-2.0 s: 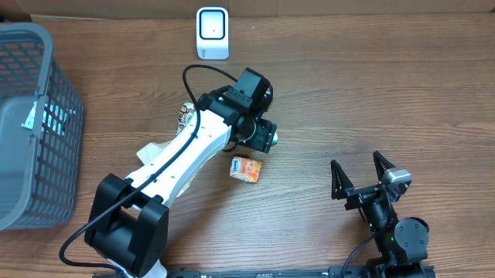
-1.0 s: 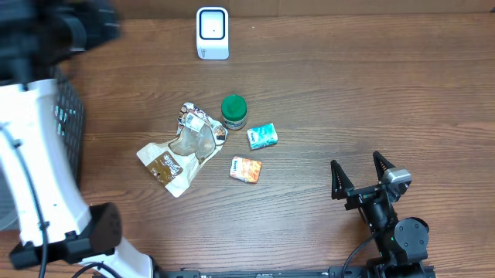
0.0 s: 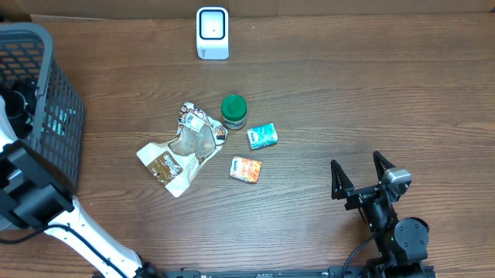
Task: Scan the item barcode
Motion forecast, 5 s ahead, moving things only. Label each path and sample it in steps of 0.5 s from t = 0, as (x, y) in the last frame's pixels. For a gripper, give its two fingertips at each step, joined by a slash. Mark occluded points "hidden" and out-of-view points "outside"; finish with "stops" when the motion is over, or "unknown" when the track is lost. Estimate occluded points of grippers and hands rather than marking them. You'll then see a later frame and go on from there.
light teal wipes packet: (46, 118) hidden hidden (28, 103) (77, 59) (200, 65) (284, 106) (296, 123) stops
robot's left gripper: (35, 127)/(51, 98) (44, 135)/(60, 108) (58, 128)/(62, 123) (42, 115)/(43, 114) (21, 58)/(23, 56) (218, 84)/(220, 84) (286, 110)/(288, 110) (283, 117)/(303, 114) (220, 77)/(252, 78) (91, 78)/(131, 74) (69, 82)/(115, 80)

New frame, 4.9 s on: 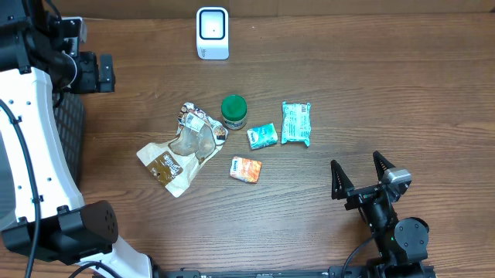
robot's right gripper: (335, 162)/(373, 153) (335, 162)/(373, 153) (335, 162)/(373, 153) (334, 163)/(371, 152) (336, 171)/(375, 156) (346, 166)/(389, 155) (327, 166)/(364, 157) (312, 125)/(347, 125) (325, 105)/(354, 115) (318, 110)/(338, 119) (307, 120)/(321, 128)

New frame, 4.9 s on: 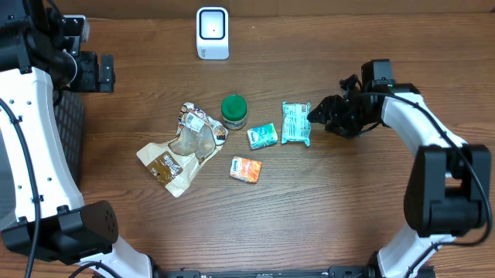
light teal wipes packet: (296, 123) (292, 122) (287, 120) (299, 125) (312, 129) (312, 129) (306, 132) (305, 133) (305, 134) (305, 134) (298, 133)
small teal tissue pack: (262, 136) (256, 135) (251, 134) stops
robot's right gripper: (310, 120)/(325, 128) (296, 125)/(308, 132) (293, 133)/(293, 133) (307, 137)/(307, 137) (313, 126)/(331, 126) (330, 117)/(337, 119) (304, 113)/(311, 114) (311, 97)/(318, 99) (360, 95)/(379, 102) (331, 125)/(346, 134) (306, 130)/(317, 137)

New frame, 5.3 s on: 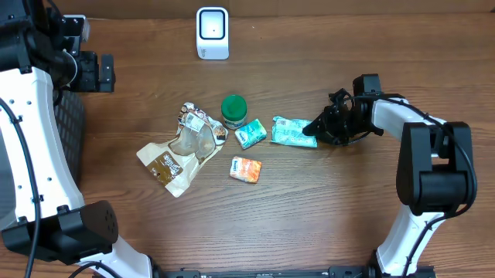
light teal wipes packet: (295, 132) (305, 128) (288, 98) hidden hidden hidden hidden (212, 12) (214, 9) (263, 17) (342, 35)
robot's right gripper: (306, 134)/(307, 135) (316, 129)/(316, 129) (303, 97)/(303, 97) (283, 86)/(283, 86) outside outside (224, 8)/(224, 8) (212, 16)/(212, 16) (215, 6)/(215, 6) (241, 5)/(241, 5) (358, 36)/(358, 36)

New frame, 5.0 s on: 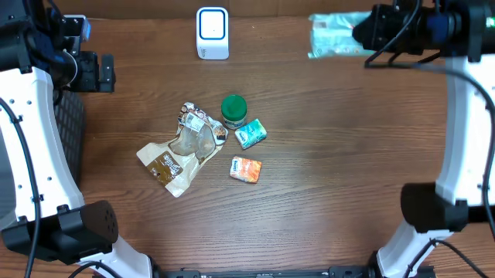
light teal wipes packet: (342, 35) (360, 85) (367, 113) (368, 120) (369, 124) stops
robot's right gripper: (358, 36)/(358, 36) (375, 87)/(375, 87) (380, 114)/(380, 114) (383, 120)/(385, 121) (384, 110)/(405, 128) (320, 97)/(351, 107) (269, 104)/(287, 107) (258, 110)/(273, 111) (262, 128)/(276, 128) (268, 125)/(282, 125) (263, 134)/(272, 135)

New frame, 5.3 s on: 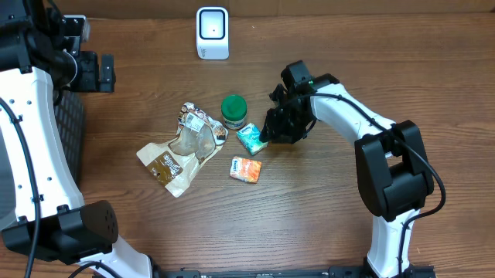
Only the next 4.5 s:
small teal tissue pack: (252, 139) (249, 137) (249, 138) (258, 127) (262, 110) (259, 95) (257, 87) (270, 63) (270, 21) (225, 18)
robot's right gripper: (263, 141)/(271, 141) (260, 141)/(268, 142) (260, 143)/(263, 143) (271, 144)/(271, 144) (270, 107)/(270, 107) (270, 99)/(270, 99) (269, 97)/(269, 97) (278, 110)/(278, 110) outside (228, 21)/(228, 21)

